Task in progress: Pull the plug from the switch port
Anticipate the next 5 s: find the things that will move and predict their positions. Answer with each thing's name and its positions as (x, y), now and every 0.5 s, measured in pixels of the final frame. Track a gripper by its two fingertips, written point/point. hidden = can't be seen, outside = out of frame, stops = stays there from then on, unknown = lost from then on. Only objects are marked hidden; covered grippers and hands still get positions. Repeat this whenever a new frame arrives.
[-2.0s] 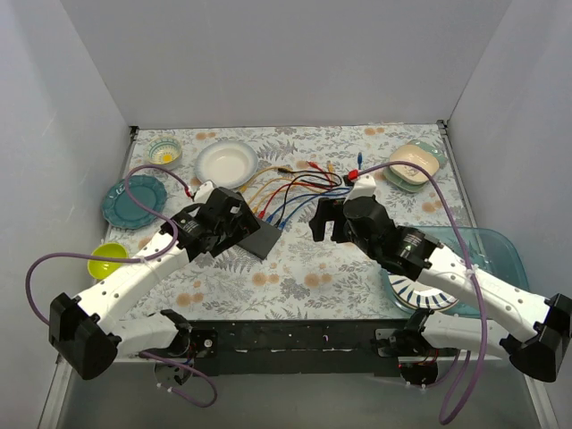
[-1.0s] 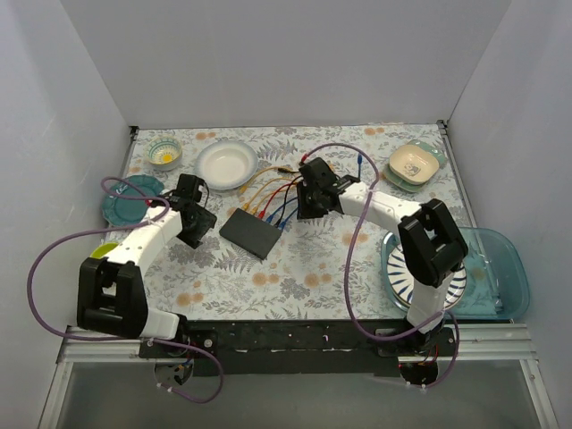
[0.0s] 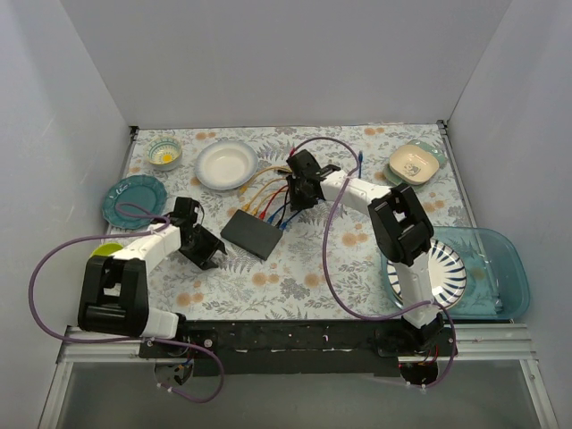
black network switch: (251, 233) (255, 237) (262, 239) (262, 239) (262, 239) (265, 239) (268, 232) (274, 217) (279, 202) (276, 200) (271, 201)
black cable: (309, 197) (314, 213) (329, 261) (329, 279) (329, 288) (328, 294) (316, 296) (280, 283) (243, 270) (235, 268) (236, 267)
red cable: (297, 188) (306, 205) (328, 252) (327, 259) (327, 263) (328, 269) (323, 272) (303, 268) (283, 264) (275, 264) (272, 265)
yellow cable: (279, 186) (292, 197) (324, 226) (326, 231) (328, 236) (329, 252) (327, 262) (309, 261) (292, 259) (285, 259) (281, 259)
yellow cable: (293, 187) (302, 201) (326, 239) (327, 239) (327, 241) (325, 248) (321, 253) (310, 253) (299, 253) (294, 254) (291, 255)
blue cable: (321, 192) (325, 206) (336, 242) (335, 247) (334, 250) (331, 254) (327, 256) (322, 256) (318, 256) (314, 256) (311, 257)
blue cable: (314, 198) (320, 210) (334, 242) (334, 245) (334, 247) (333, 251) (331, 255) (326, 258) (321, 261) (317, 262) (313, 263)
robot's left gripper: (217, 265)/(225, 254) (233, 258)/(241, 247) (238, 234)/(247, 222) (227, 223)/(237, 211) (246, 274)/(248, 272) (261, 284)/(262, 282) (257, 263)/(260, 261) (257, 229)/(260, 226) (232, 227)/(236, 223) (231, 250)/(235, 246) (237, 245)/(241, 242)
robot's right gripper: (292, 209)/(296, 208) (293, 231)/(296, 230) (277, 259)/(281, 257) (285, 203)/(290, 201) (300, 207)/(302, 207) (310, 232)/(312, 232) (304, 244)/(307, 243) (293, 260)/(295, 260) (305, 190)/(308, 190) (310, 197)/(312, 198) (305, 235)/(308, 236)

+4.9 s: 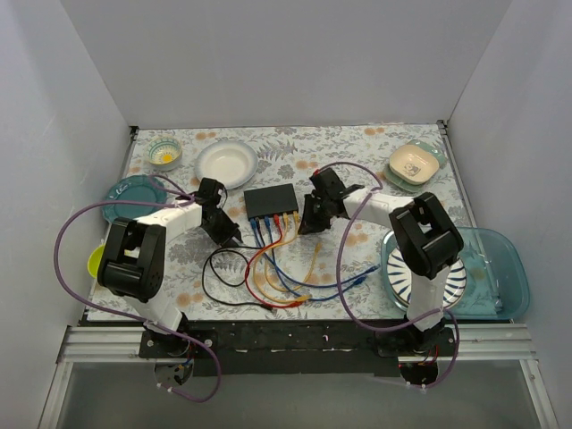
black network switch: (271, 201) (271, 201) (271, 201) (271, 201) (273, 205) (277, 213) stops
black cable: (236, 267) (236, 267) (236, 267) (236, 267) (235, 273) (235, 279) stops
red cable: (272, 265) (272, 265) (272, 265) (272, 265) (270, 270) (269, 277) stops
yellow cable: (281, 259) (281, 259) (281, 259) (281, 259) (282, 267) (285, 280) (287, 286) stops
yellow cable: (291, 255) (291, 255) (291, 255) (291, 255) (292, 260) (296, 269) (298, 273) stops
blue cable: (311, 257) (311, 258) (311, 258) (311, 258) (309, 264) (309, 274) stops
blue cable: (313, 263) (313, 263) (313, 263) (313, 263) (317, 268) (322, 277) (324, 282) stops
robot's left gripper: (237, 245)/(241, 241) (224, 225)/(235, 212) (244, 212)/(255, 199) (234, 224)/(244, 211) (235, 230)/(245, 217) (241, 230)/(251, 219) (272, 211)/(281, 203) (288, 218)/(295, 211) stops
robot's right gripper: (301, 231)/(303, 232) (312, 219)/(333, 220) (303, 242)/(322, 243) (285, 229)/(300, 236) (294, 247)/(298, 249) (307, 265)/(312, 267) (309, 233)/(324, 235) (310, 230)/(318, 234) (303, 228)/(309, 232) (301, 228)/(305, 231) (301, 230)/(303, 232)

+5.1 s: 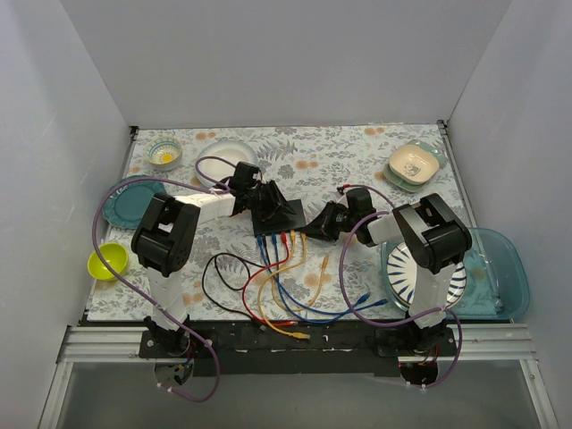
yellow cable: (284, 286) (284, 286) (284, 287) (284, 288) (284, 289) (290, 302) (303, 290) (310, 282) stops
robot's left gripper: (288, 220)/(295, 214) (289, 222)/(296, 215) (290, 224)/(297, 217) (289, 241)/(296, 234) (294, 240)/(301, 232) (295, 239)/(301, 231) (275, 221)/(282, 213) (271, 218)/(278, 210) (272, 219)/(279, 211) stops
robot's right gripper: (302, 231)/(302, 232) (304, 232)/(304, 232) (304, 237)/(304, 237) (305, 238)/(305, 238) (306, 240)/(306, 240) (314, 254)/(314, 254) (337, 227)/(348, 230) (299, 230)/(309, 233) (292, 230)/(300, 234) stops

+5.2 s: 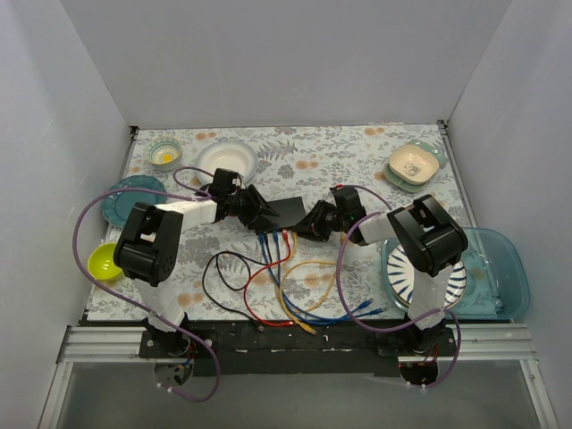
yellow cable: (306, 273) (306, 273) (306, 273) (307, 276) (313, 283) (323, 277) stops
robot's left gripper: (271, 223)/(278, 215) (271, 225)/(278, 217) (275, 231)/(282, 222) (287, 234)/(294, 226) (283, 230)/(290, 222) (268, 213)/(275, 204) (266, 217)/(272, 209) (265, 218)/(272, 209) (266, 218)/(272, 209) (265, 221)/(271, 213) (269, 231)/(276, 223)
robot's right gripper: (292, 229)/(296, 232) (292, 229)/(294, 231) (293, 230)/(294, 232) (294, 235)/(295, 236) (325, 240)/(326, 241) (301, 213)/(309, 215) (287, 231)/(292, 235) (280, 224)/(285, 229) stops

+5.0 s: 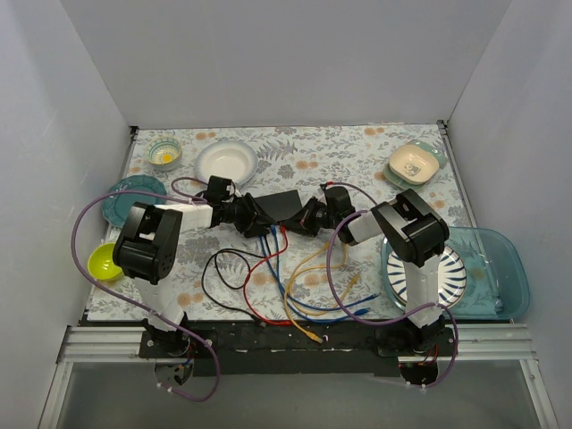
red cable: (268, 276) (269, 279) (274, 284) stops
blue cable: (317, 278) (317, 278) (317, 277) (316, 276) (316, 276) (316, 276) (314, 274) (311, 272) stops
robot's left gripper: (269, 231)/(275, 222) (273, 230)/(279, 221) (266, 227)/(272, 218) (256, 220)/(263, 209) (256, 217)/(263, 207) (257, 213)/(264, 205) (260, 212)/(267, 203) (260, 212)/(267, 203) (260, 212)/(267, 203) (256, 212)/(263, 203) (245, 240)/(250, 233)
robot's right gripper: (283, 226)/(283, 226) (287, 236)/(287, 236) (319, 233)/(319, 233) (295, 204)/(306, 205) (280, 229)/(286, 232) (272, 222)/(277, 227) (274, 218)/(277, 220) (271, 212)/(273, 214) (273, 215)/(273, 215) (282, 196)/(286, 197) (292, 165)/(292, 165)

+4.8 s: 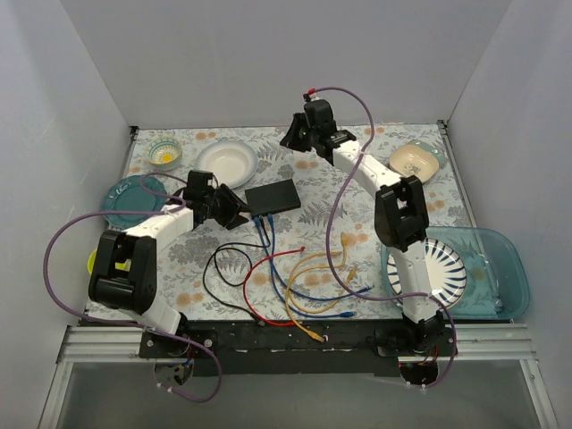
black network switch: (273, 198) (272, 199) (290, 215) (303, 226) stops
blue cable: (311, 263) (310, 263) (301, 273) (295, 281) stops
blue cable: (309, 270) (308, 271) (302, 279) (298, 285) stops
robot's left gripper: (248, 220)/(254, 211) (246, 245)/(251, 238) (262, 233)/(267, 226) (261, 223)/(268, 214) (268, 226)/(274, 218) (269, 232)/(274, 226) (273, 230)/(276, 225) stops
robot's right gripper: (283, 144)/(283, 144) (288, 175)/(288, 175) (304, 207)/(304, 207) (298, 191)/(298, 191) (290, 230)/(290, 230) stops

